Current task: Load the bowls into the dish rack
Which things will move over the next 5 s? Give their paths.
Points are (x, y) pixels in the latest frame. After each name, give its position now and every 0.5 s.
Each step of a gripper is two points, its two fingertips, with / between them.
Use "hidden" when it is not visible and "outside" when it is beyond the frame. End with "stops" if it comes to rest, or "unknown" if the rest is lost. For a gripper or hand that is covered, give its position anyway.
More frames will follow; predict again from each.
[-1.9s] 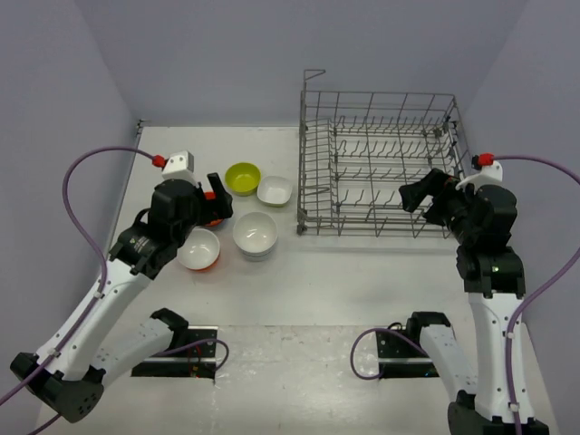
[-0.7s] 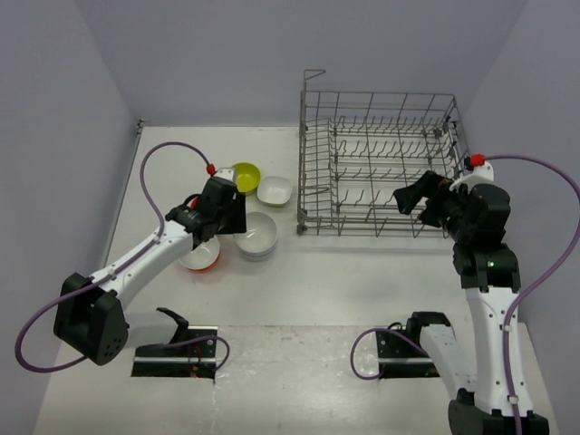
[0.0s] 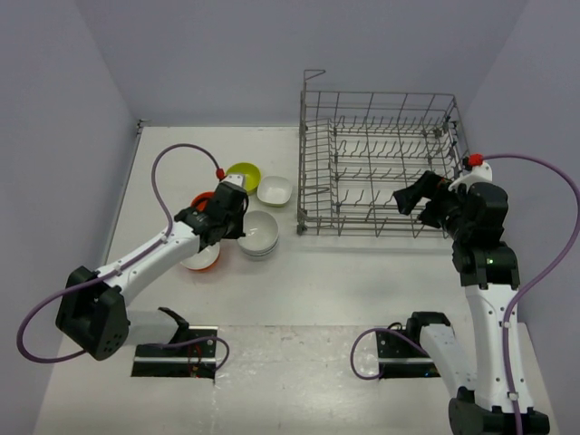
round white bowl: (257, 231) (260, 218) (257, 203) (253, 188) (257, 179) (297, 172) (421, 146) (452, 150) (462, 163) (460, 174) (457, 180)
robot's left gripper: (237, 229)/(237, 229) (241, 218)/(241, 218) (238, 203)/(238, 203) (231, 188)/(231, 188) (233, 182)/(233, 182) (235, 171)/(268, 167) (253, 144)/(286, 143) (283, 154)/(312, 158) (287, 155)/(315, 161) stops
robot's right gripper: (397, 192)/(427, 202) (391, 195)/(420, 202) (330, 223)/(353, 211) (266, 185)/(300, 172) (276, 176)/(280, 174) (300, 158)/(302, 157) (452, 142)/(453, 142) (472, 139)/(473, 138) (480, 141)/(481, 140) (468, 157)/(469, 156) (464, 162)/(464, 161)

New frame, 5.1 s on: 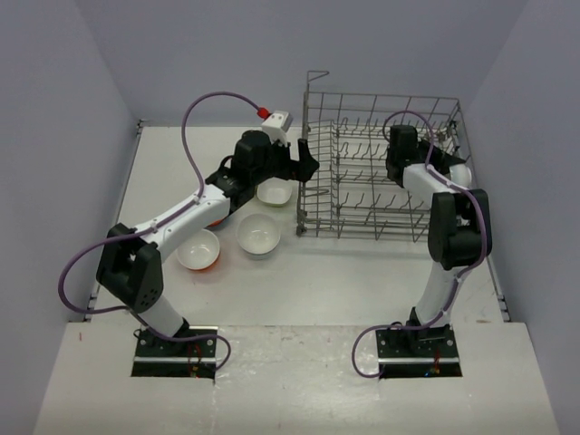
round white bowl: (456, 181) (451, 190) hidden hidden (443, 197) hidden hidden hidden hidden hidden (443, 197)
round white bowl: (258, 235) (258, 235) (258, 235) (258, 235) (258, 235) (258, 235) (259, 234) (259, 233) (258, 222) (254, 202) (251, 181)
robot's left gripper: (291, 158)/(318, 164) (291, 159)/(318, 165) (291, 159)/(318, 165) (288, 155)/(316, 161) (261, 156)/(293, 159) (227, 220)/(259, 220) (229, 232)/(249, 232) (239, 233)/(239, 233) (235, 221)/(236, 221) (221, 192)/(221, 192) (228, 182)/(228, 182)
robot's right gripper: (464, 163)/(464, 162) (458, 173)/(459, 170) (450, 186)/(463, 164) (433, 175)/(453, 150) (404, 150)/(441, 139) (389, 165)/(425, 167) (385, 178)/(419, 180) (386, 181)/(421, 183) (376, 189)/(410, 186) (320, 196)/(348, 179) (251, 167)/(284, 153)

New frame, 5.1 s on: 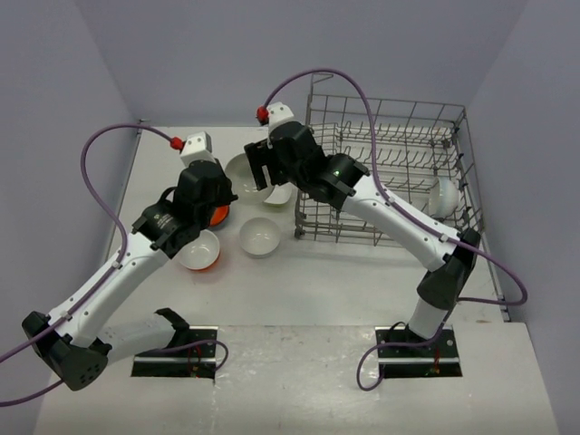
round white bowl: (250, 178) (257, 173) (280, 167) (341, 152) hidden (440, 189) (435, 187) (430, 187) (424, 188) (417, 190) (412, 193)
robot's left gripper: (228, 181)/(229, 181) (236, 177)/(236, 176) (237, 176)/(264, 169) (261, 164)/(293, 163) (289, 175)/(314, 177) (299, 174)/(313, 176) stops
robot's right gripper: (255, 171)/(284, 158) (274, 171)/(281, 168) (292, 161)/(294, 160) (398, 146)/(400, 145) (453, 177)/(455, 175) (448, 177)/(449, 175) (444, 169)/(444, 168) (439, 166)/(439, 165) (428, 168)/(429, 166) (417, 174)/(418, 169) (411, 180)/(417, 156)

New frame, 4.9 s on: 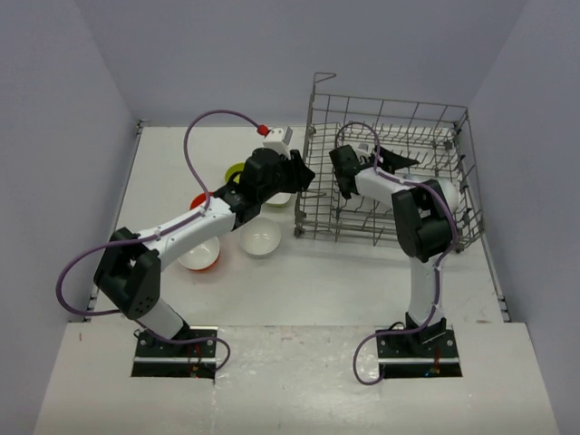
round white bowl: (412, 193) (411, 195) (411, 195) (411, 195) (414, 199) (420, 205) (420, 205) (420, 205) (420, 205) hidden hidden
round white bowl: (260, 237) (260, 237) (260, 237) (260, 237) (260, 237) (260, 237) (260, 237) (261, 237) (263, 224) (266, 196) (279, 166)
robot's left gripper: (304, 174)/(314, 175) (302, 173)/(312, 174) (302, 173)/(311, 173) (301, 176)/(309, 173) (307, 185)/(315, 182) (295, 200)/(326, 196) (241, 214)/(272, 206) (234, 244)/(261, 238) (246, 243)/(247, 243) (234, 220)/(234, 220) (263, 168)/(263, 168)
robot's right gripper: (413, 180)/(417, 162) (368, 182)/(388, 160) (365, 165)/(401, 159) (385, 188)/(421, 193) (379, 189)/(413, 194) (377, 190)/(411, 193) (379, 190)/(414, 192) (379, 190)/(414, 192) (379, 192)/(414, 193) (367, 194)/(401, 192) (313, 173)/(348, 157)

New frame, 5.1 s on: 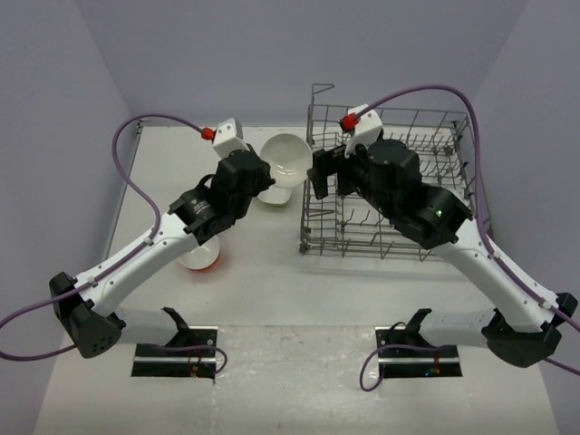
round white bowl: (450, 205) (450, 205) (450, 205) (450, 205) (450, 205) (450, 205) (452, 205) (450, 208) (448, 212) (444, 214) (440, 216)
round white bowl: (285, 160) (296, 153) (312, 154) hidden (382, 201) (396, 200) (406, 192) (401, 191) (392, 194) (384, 200) (377, 208)
grey wire dish rack: (394, 184) (394, 184) (394, 184) (394, 184) (394, 184) (394, 184) (395, 184) (393, 185) (390, 188) (387, 189) (384, 189)
robot's left gripper: (266, 164)/(266, 164) (278, 157)/(279, 157) (292, 161)/(302, 157) (291, 165)/(321, 160) (304, 180)/(323, 179) (309, 181)/(319, 181) (310, 180)/(319, 179) (307, 181)/(316, 180) (304, 181)/(313, 180) (299, 178)/(307, 177) (298, 177)/(304, 176)
robot's right gripper: (310, 170)/(346, 154) (314, 157)/(330, 154) (339, 150)/(340, 150) (399, 157)/(400, 157) (407, 179)/(407, 179) (424, 187)/(424, 187) (421, 163)/(422, 163) (407, 165)/(407, 165) (400, 170)/(400, 167) (388, 189)/(388, 174) (383, 198)/(384, 168)

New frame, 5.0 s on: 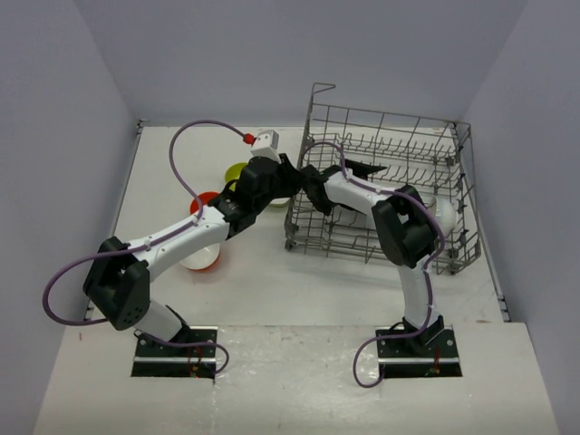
round white bowl: (440, 216) (436, 216) (441, 217) (446, 217) hidden hidden hidden hidden (459, 217) stops
round white bowl: (377, 208) (372, 210) (377, 212) (384, 214) (389, 217) (394, 220) stops
grey wire dish rack: (384, 189) (379, 189) (383, 190) (387, 192) (392, 195) (398, 198) stops
robot's left gripper: (298, 177)/(304, 176) (299, 174)/(303, 174) (303, 179)/(307, 178) (311, 179)/(313, 179) (313, 186)/(313, 186) (322, 195)/(322, 195) (300, 198)/(328, 188) (237, 181)/(268, 168) (179, 210)/(205, 191) (190, 222)/(205, 214) (193, 217)/(195, 216)
robot's right gripper: (384, 197)/(385, 167) (365, 206)/(379, 180) (352, 192)/(376, 173) (343, 162)/(378, 152) (366, 154)/(405, 156) (359, 161)/(397, 162) (359, 161)/(397, 162) (360, 160)/(398, 163) (360, 176)/(396, 178) (358, 180)/(394, 181) (358, 182)/(394, 184)

